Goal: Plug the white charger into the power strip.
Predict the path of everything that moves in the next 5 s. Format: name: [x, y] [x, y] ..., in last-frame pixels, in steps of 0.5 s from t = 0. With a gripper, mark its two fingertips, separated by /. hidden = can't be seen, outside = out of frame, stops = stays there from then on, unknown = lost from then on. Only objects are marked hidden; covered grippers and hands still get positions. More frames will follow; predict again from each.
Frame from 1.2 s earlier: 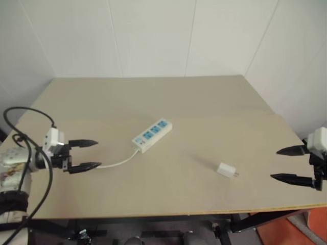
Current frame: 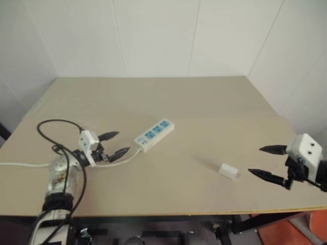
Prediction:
white power strip with blue sockets: [154, 135] [158, 136] [159, 137] [160, 137] [166, 151] [171, 161] [173, 163] [174, 164] [174, 164] [173, 166] [173, 168]
white charger: [229, 171] [231, 172] [231, 172] [231, 172] [231, 172] [232, 173] [233, 174] [234, 174] [234, 173] [227, 163] [202, 145]
left gripper: [120, 132]/[130, 148] [132, 133]/[145, 145] [140, 136]/[154, 147] [143, 138]/[155, 148] [146, 148]/[154, 161] [150, 154]/[155, 171] [152, 155]/[156, 172] [153, 155]/[156, 173] [153, 155]/[155, 173] [152, 156]/[155, 174] [153, 158]/[155, 176]
right gripper: [259, 149]/[248, 169] [245, 144]/[230, 163] [245, 142]/[229, 160] [243, 144]/[227, 161] [242, 145]/[228, 164] [232, 148]/[221, 167] [224, 154]/[215, 171] [228, 159]/[219, 175] [229, 162]/[222, 175] [223, 155]/[217, 164] [200, 134]/[194, 145]

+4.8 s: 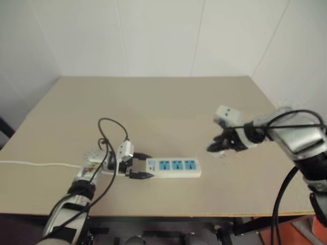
white charger: [217, 150] [180, 137] [169, 151] [166, 156] [166, 157] [165, 158] [165, 159] stops
right gripper: [214, 139]/[206, 150] [180, 127]/[176, 137] [170, 142]/[165, 152] [167, 148]/[162, 157] [166, 149]/[162, 158] [165, 150]/[161, 159] [165, 151]/[161, 160] [165, 152]/[161, 161] [165, 152]/[162, 163] [169, 151]/[168, 168] [178, 147]/[178, 168]

